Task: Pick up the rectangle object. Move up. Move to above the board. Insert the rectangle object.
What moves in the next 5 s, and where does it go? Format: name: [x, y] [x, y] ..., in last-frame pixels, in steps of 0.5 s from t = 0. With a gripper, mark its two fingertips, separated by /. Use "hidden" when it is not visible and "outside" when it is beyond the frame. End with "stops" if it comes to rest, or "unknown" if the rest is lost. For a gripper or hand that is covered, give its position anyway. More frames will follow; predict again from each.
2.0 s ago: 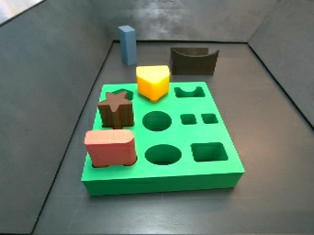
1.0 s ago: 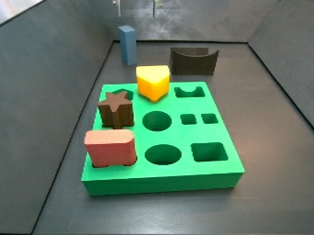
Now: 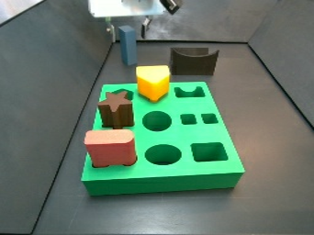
blue rectangular block: [128, 45] [128, 45] [129, 45] [129, 39] [130, 25] [134, 8] [138, 0] hidden hidden hidden hidden
gripper: [143, 39]/[117, 42] [134, 40]/[123, 41] [135, 39]/[124, 41] [135, 35]/[123, 37] [135, 19]/[123, 20] outside outside outside outside outside outside

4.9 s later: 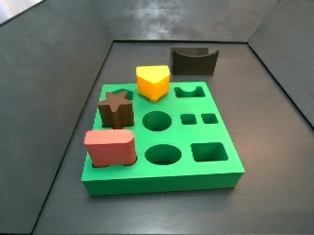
blue rectangular block: hidden hidden [143, 0] [143, 0] [146, 0] [149, 19] [154, 39] [172, 67] [194, 93] [206, 108] [211, 117]
gripper: outside outside outside outside outside [156, 1]/outside [156, 35]/[150, 27] [170, 65]/[165, 54] [199, 94]/[193, 79] [219, 119]/[211, 102] [218, 125]/[210, 108]

